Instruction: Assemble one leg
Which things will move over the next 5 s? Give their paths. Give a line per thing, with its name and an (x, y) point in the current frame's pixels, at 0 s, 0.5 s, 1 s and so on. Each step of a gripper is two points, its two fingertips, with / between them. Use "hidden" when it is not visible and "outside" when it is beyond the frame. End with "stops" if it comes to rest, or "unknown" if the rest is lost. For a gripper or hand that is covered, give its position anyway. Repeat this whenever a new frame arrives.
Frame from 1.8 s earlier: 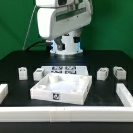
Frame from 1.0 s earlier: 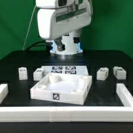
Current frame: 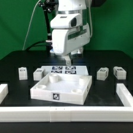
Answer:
white square tabletop: (62, 88) (62, 88) (62, 88) (62, 88) (62, 88) (60, 87) (61, 88) (73, 90) (73, 90) (80, 92) (87, 94)
gripper: (70, 64)/(78, 59) (69, 65)/(77, 60) (72, 77)/(78, 71) (72, 82)/(78, 75) (70, 81)/(75, 76) (72, 79)/(73, 78) (72, 79)/(73, 78) (81, 80)/(81, 80) (80, 80)/(80, 80) (90, 85)/(90, 85) (93, 86)/(92, 85)

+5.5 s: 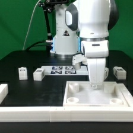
gripper: (94, 87)/(94, 86) (94, 87)/(94, 87) (95, 91)/(93, 83) (95, 90)/(93, 82) (98, 73)/(98, 67) (96, 73)/(100, 67) (99, 71)/(113, 67) (112, 67)/(130, 66) (109, 67)/(126, 66) (109, 68)/(126, 67) (111, 68)/(128, 66)

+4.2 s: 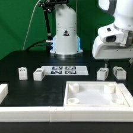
white table leg: (120, 73) (120, 73) (120, 73) (120, 73) (120, 73) (120, 73) (119, 73) (117, 69) (119, 64) (120, 65) (116, 61)
gripper: (110, 67)/(127, 66) (110, 67)/(126, 66) (112, 70)/(128, 68) (111, 71)/(127, 70) (111, 74)/(127, 73) (113, 74)/(124, 74) (115, 74)/(122, 74) (115, 69)/(122, 69) (116, 66)/(124, 65) (117, 67)/(125, 66) (111, 60)/(120, 59)

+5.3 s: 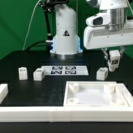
white table leg: (114, 60) (114, 61) (114, 62) (113, 64) (115, 68) (113, 71) (114, 77) (118, 82) (119, 86) (118, 89) (119, 89)
gripper: (110, 59)/(118, 58) (109, 60)/(117, 59) (110, 60)/(119, 58) (110, 60)/(119, 59) (109, 67)/(119, 65) (107, 69)/(117, 67) (109, 75)/(119, 74) (112, 80)/(123, 78) (113, 83)/(123, 82) (112, 87)/(123, 85) (110, 87)/(126, 85)

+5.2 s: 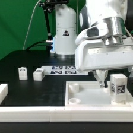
gripper: (107, 87)/(129, 84) (107, 87)/(129, 84) (109, 85)/(131, 81) (108, 84)/(131, 79) (105, 85)/(128, 80) (109, 84)/(123, 81) (111, 84)/(122, 82) (112, 83)/(124, 83) (116, 82)/(125, 85) (109, 82)/(131, 86) (109, 84)/outside

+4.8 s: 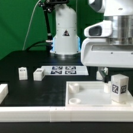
gripper: (109, 82)/outside (107, 85)/(131, 83) (112, 85)/(125, 83) (114, 84)/(126, 85) (112, 84)/(123, 86) (117, 83)/(125, 86) (113, 81)/(132, 87) (105, 85)/(131, 88) (105, 85)/(129, 84) (112, 85)/(123, 85) (114, 84)/(125, 87)

